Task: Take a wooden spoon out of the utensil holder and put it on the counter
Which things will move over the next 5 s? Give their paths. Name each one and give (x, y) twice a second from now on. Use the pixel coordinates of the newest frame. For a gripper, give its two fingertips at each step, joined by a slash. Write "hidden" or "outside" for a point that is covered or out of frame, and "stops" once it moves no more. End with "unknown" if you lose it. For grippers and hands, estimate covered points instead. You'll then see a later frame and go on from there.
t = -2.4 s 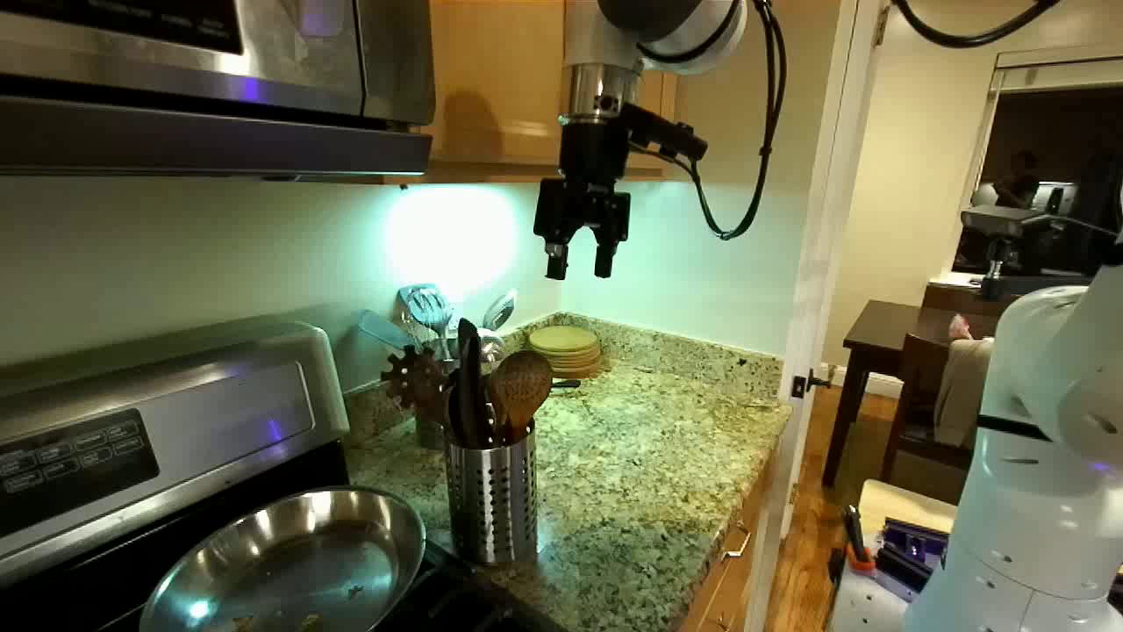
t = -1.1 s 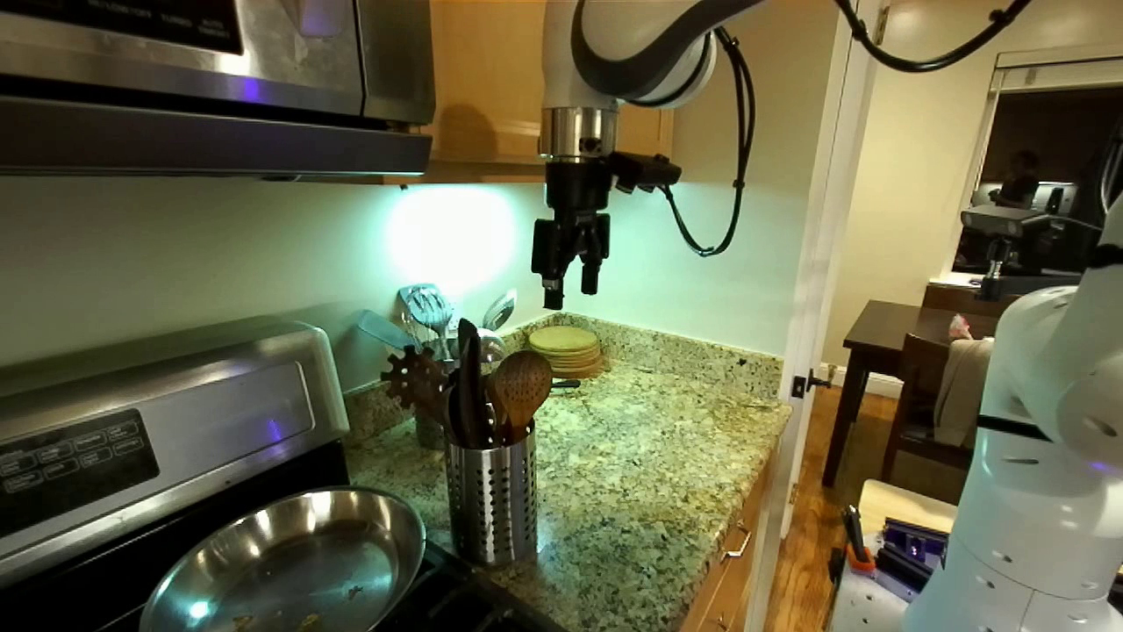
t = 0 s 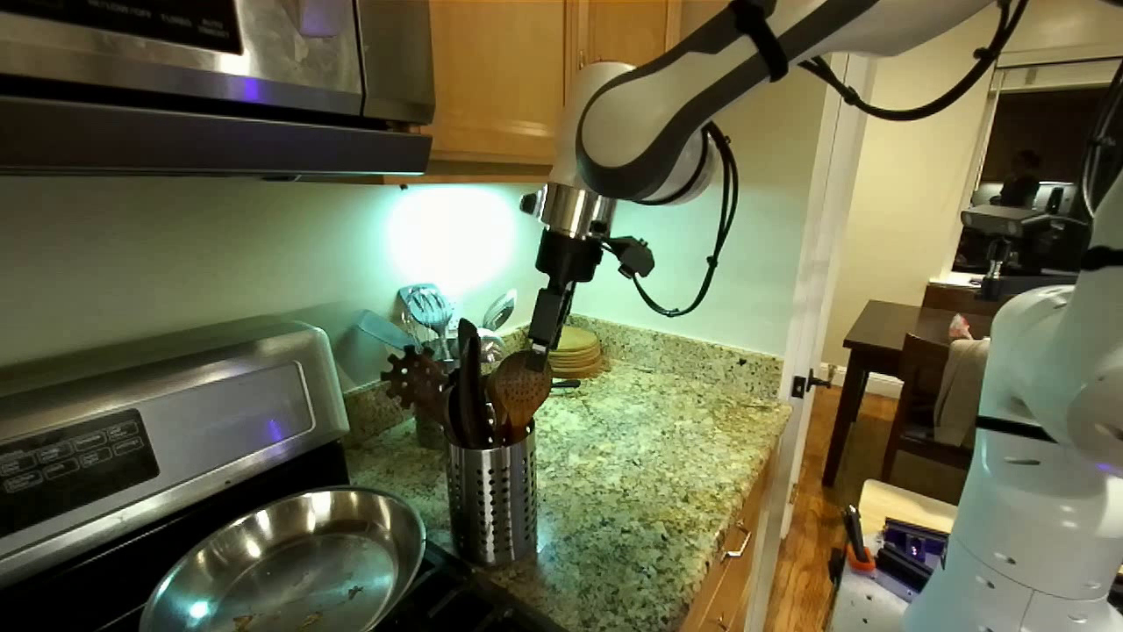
perforated wooden spoon: (514, 432) (514, 432) (514, 432) (514, 432) (513, 424) (511, 413) (519, 376) (529, 337) (547, 312) (564, 287) (579, 280)
black two-finger gripper: (539, 356)/(547, 341) (539, 391)/(546, 364) (531, 386)/(536, 367) (523, 379)/(527, 368) (519, 368)/(522, 360) (516, 355)/(520, 348) (526, 316)/(529, 309) (536, 276)/(540, 269) (555, 250)/(558, 244) (573, 224)/(576, 219) (589, 217)/(592, 211)

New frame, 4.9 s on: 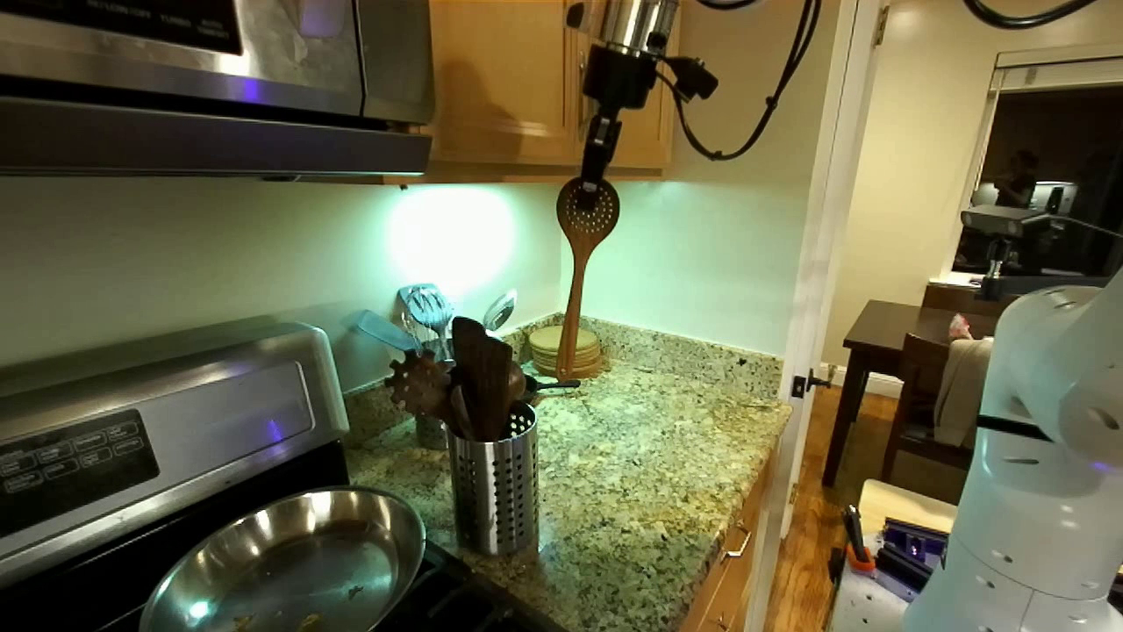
perforated wooden spoon: (577, 269) (585, 311) (592, 353) (599, 391) (602, 418) (604, 444) (606, 460) (607, 466) stops
black two-finger gripper: (586, 205)/(590, 200) (595, 248)/(599, 242) (605, 291)/(608, 284) (613, 330)/(617, 323) (619, 356)/(621, 349) (624, 381)/(626, 374) (628, 399)/(629, 392) (630, 409)/(631, 402) (632, 417)/(632, 410) stops

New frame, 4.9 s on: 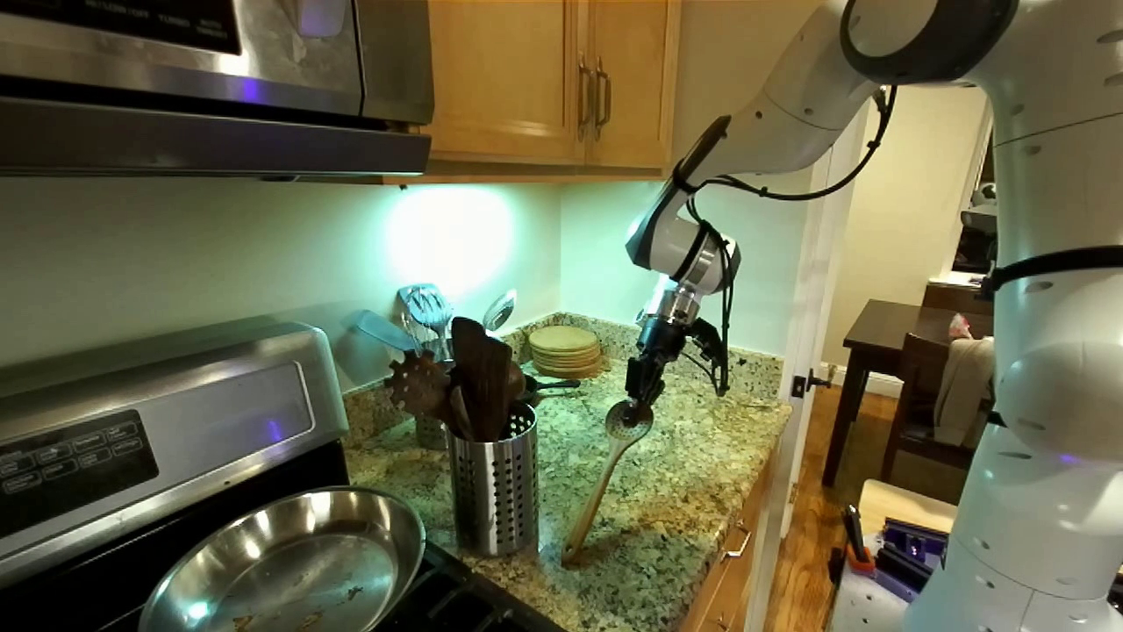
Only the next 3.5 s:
perforated wooden spoon: (607, 472) (608, 473) (609, 474) (608, 478) (610, 494) stops
black two-finger gripper: (632, 420)/(632, 413) (632, 424)/(632, 417) (633, 429)/(632, 422) (632, 435)/(630, 427) (649, 442)/(638, 438) (656, 435)/(645, 427) (658, 422)/(652, 409) (660, 411)/(658, 391)

